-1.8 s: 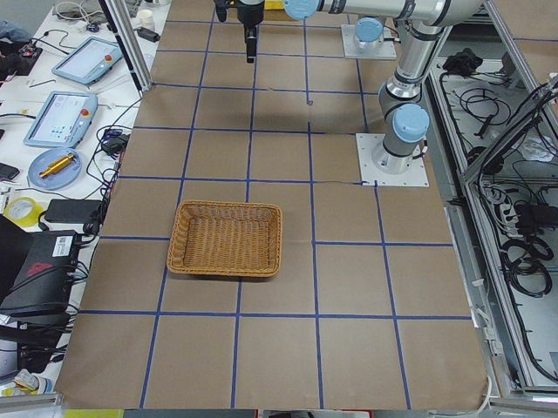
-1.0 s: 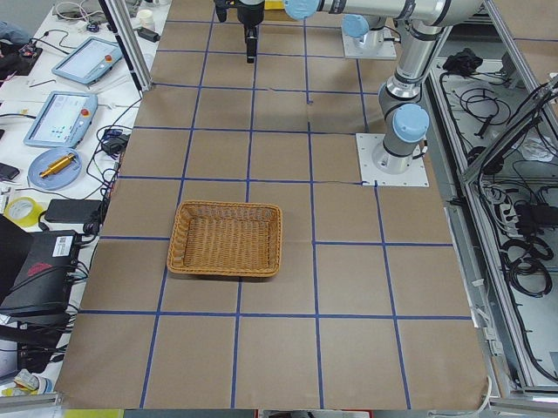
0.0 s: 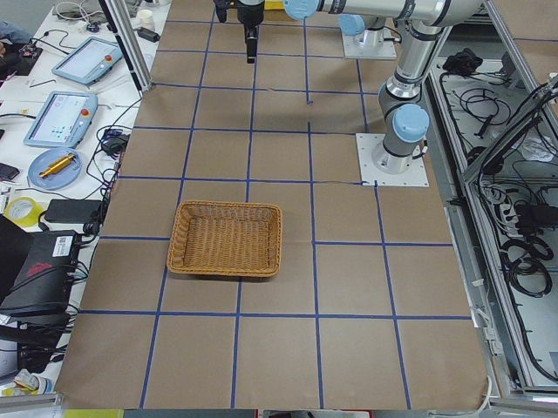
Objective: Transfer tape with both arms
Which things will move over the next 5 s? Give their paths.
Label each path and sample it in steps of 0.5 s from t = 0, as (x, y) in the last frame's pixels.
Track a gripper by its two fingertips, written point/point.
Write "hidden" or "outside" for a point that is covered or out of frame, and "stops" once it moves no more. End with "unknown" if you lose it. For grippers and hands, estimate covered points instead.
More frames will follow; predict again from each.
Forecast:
yellow tape roll: hidden hidden hidden hidden hidden hidden hidden hidden (239, 10) (249, 35) (262, 71)
robot's right gripper: outside outside outside outside outside outside outside outside outside (245, 53)/(246, 50) (260, 82)/(261, 79)

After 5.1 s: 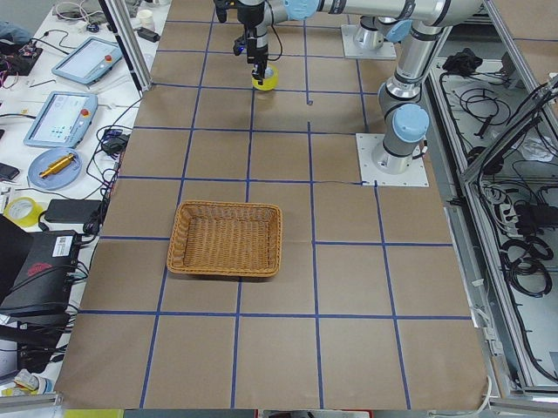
yellow tape roll: (265, 78) (268, 82) (271, 86) (271, 86) (271, 86) (271, 86) (271, 86) (271, 86) (268, 87) (255, 91) (243, 95)
robot's left gripper: (251, 64)/(249, 44) (251, 63)/(249, 44) (251, 64)/(249, 44) (251, 64)/(249, 45) (245, 75)/(243, 56) (260, 76)/(258, 60) (269, 88)/(268, 73) (274, 100)/(273, 87) (273, 101)/(273, 92) (270, 97)/(270, 93) (249, 101)/(249, 97)
robot's right gripper: (262, 85)/(263, 82) (268, 92)/(269, 89) (267, 91)/(270, 87) (255, 68)/(263, 58) (253, 22)/(259, 10) outside outside outside stops

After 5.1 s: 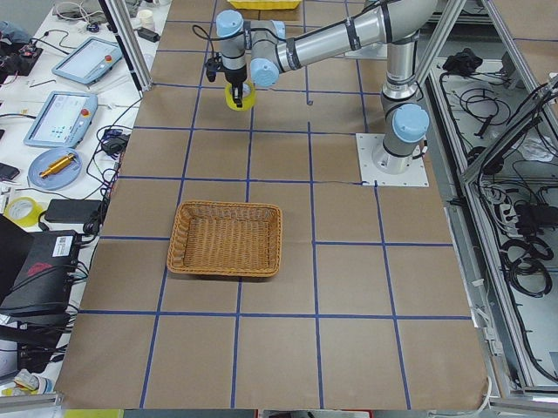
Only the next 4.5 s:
yellow tape roll: (240, 96) (229, 137) (225, 172) (222, 206) (220, 236) stops
robot's left gripper: (242, 106)/(242, 102) (226, 151)/(227, 146) (215, 199)/(217, 194) (210, 234)/(213, 228) (212, 249)/(215, 243) (207, 241)/(215, 223) (208, 159)/(214, 139) (235, 84)/(233, 67) (258, 67)/(255, 51) (264, 62)/(261, 45)

